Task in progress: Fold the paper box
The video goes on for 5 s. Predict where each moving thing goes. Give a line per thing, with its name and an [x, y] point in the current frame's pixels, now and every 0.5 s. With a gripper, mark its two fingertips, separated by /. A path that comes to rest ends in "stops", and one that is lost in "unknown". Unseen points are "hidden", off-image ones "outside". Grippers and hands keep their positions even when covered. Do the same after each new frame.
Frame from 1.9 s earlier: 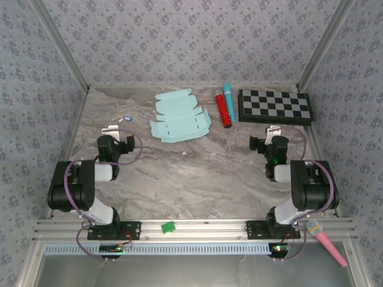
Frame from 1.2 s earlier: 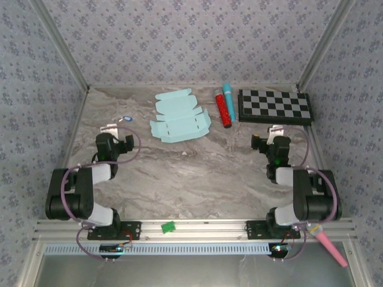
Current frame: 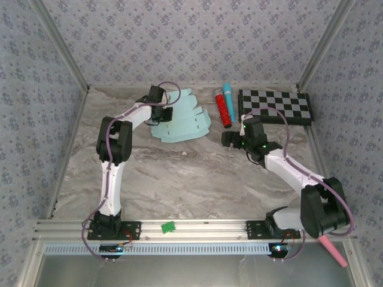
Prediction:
light blue paper box: [179, 118] [177, 125] [174, 137] [175, 137] [175, 142] [182, 151] [182, 153] [182, 153] [185, 156] stops
robot's left gripper: [169, 118]/[169, 118] [167, 132]/[167, 132] [166, 137]/[167, 137] [159, 123]/[160, 123] [154, 137]/[154, 137] [171, 166]/[171, 166] [170, 159]/[170, 159] [166, 160]/[166, 160] [175, 169]/[175, 169] [171, 150]/[177, 149] [165, 128]/[174, 128]
robot's right gripper: [226, 136]/[245, 136] [211, 136]/[228, 135] [194, 139]/[202, 138] [186, 144]/[187, 144] [190, 145]/[191, 145] [190, 140]/[192, 140] [192, 139]/[193, 139] [199, 142]/[199, 142] [195, 140]/[196, 140] [195, 139]/[196, 139] [192, 141]/[193, 141]

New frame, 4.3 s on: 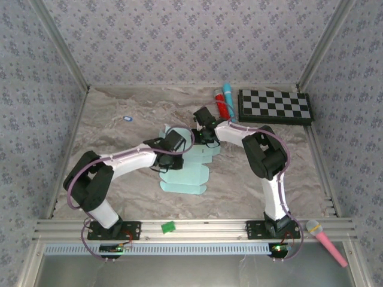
robot's left gripper: [175, 164]/[178, 164] [166, 132]/[174, 131] [164, 124]/[173, 124] [162, 127]/[171, 127] [165, 129]/[172, 129] [167, 127]/[174, 128] [173, 128]/[180, 128] [177, 127]/[183, 127] [177, 124]/[183, 124] [158, 118]/[169, 119] [149, 147]/[163, 146]

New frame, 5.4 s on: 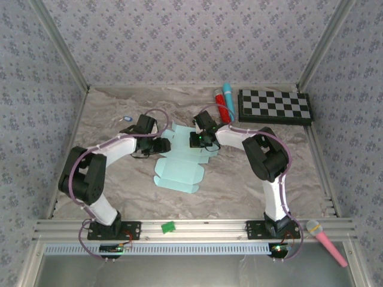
robot's left gripper: [155, 150]/[167, 148] [158, 152]/[168, 150] [161, 152]/[168, 151] [168, 154]/[174, 153] [167, 153]/[174, 152] [160, 144]/[167, 143] [166, 163]/[166, 163] [176, 163]/[176, 163] stops
robot's right gripper: [193, 143]/[193, 143] [193, 143]/[193, 143] [193, 143]/[193, 143] [193, 143]/[193, 143] [193, 143]/[193, 143] [193, 144]/[194, 144] [192, 133]/[197, 133] [193, 124]/[201, 121] [192, 125]/[200, 122] [193, 130]/[200, 128] [195, 131]/[198, 129]

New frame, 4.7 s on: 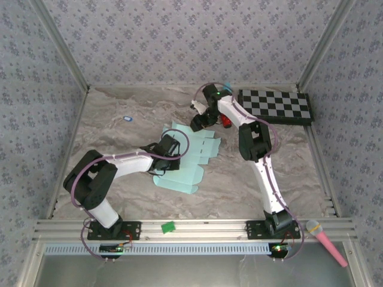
light blue paper box: [185, 156] [184, 156] [184, 155] [184, 152] [185, 149] [184, 146] [185, 144] [183, 146] [181, 147] stops
robot's left gripper: [174, 164]/[175, 164] [174, 164]/[174, 164] [174, 164]/[174, 164] [163, 163]/[166, 163] [161, 169]/[161, 168] [160, 168]/[160, 168] [167, 165]/[167, 165] [165, 166]/[165, 166] [163, 166]/[163, 166] [164, 164]/[164, 164] [164, 162]/[164, 162]
robot's right gripper: [193, 131]/[200, 128] [195, 131]/[198, 130] [196, 127]/[196, 127] [196, 124]/[196, 124] [193, 121]/[193, 121] [193, 120]/[193, 120] [193, 118]/[193, 118] [191, 119]/[191, 119] [188, 124]/[188, 124] [185, 129]/[185, 129] [184, 132]/[184, 131]

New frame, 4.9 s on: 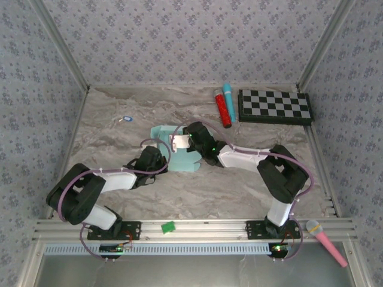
robot's left gripper: [164, 163]/[164, 162] [164, 162]/[165, 162] [165, 162]/[165, 162] [164, 162]/[164, 162] [144, 154]/[151, 153] [127, 149]/[136, 145] [134, 136]/[145, 135] [143, 135]/[152, 135] [140, 134]/[150, 134] [143, 134]/[152, 135] [149, 136]/[156, 136]
robot's right gripper: [185, 131]/[185, 131] [184, 133]/[184, 133] [183, 134]/[183, 134] [184, 134]/[184, 133] [186, 129]/[186, 128] [184, 126]/[184, 126] stops

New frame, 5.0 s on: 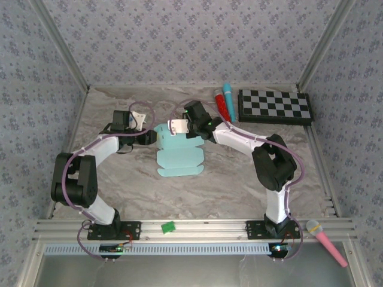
light blue paper box: [180, 147] [179, 146] [178, 145] [177, 143] [177, 143] [177, 143] [176, 144] [176, 145] [175, 146] stops
robot's left gripper: [149, 136]/[156, 136] [156, 139]/[162, 139] [157, 136]/[163, 137] [158, 135]/[165, 136] [158, 135]/[166, 135] [160, 134]/[165, 135] [160, 134]/[164, 135] [160, 134]/[163, 135] [160, 135]/[161, 135] [156, 132]/[157, 132] [152, 140]/[153, 140]
robot's right gripper: [185, 123]/[185, 123] [184, 124]/[184, 124] [184, 126]/[184, 126] [184, 126]/[184, 126] [183, 127]/[183, 127] [183, 127]/[183, 127] [182, 128]/[182, 128] [182, 130]/[182, 130] [179, 133]/[179, 127] [178, 130]/[182, 116] [189, 118]/[201, 108]

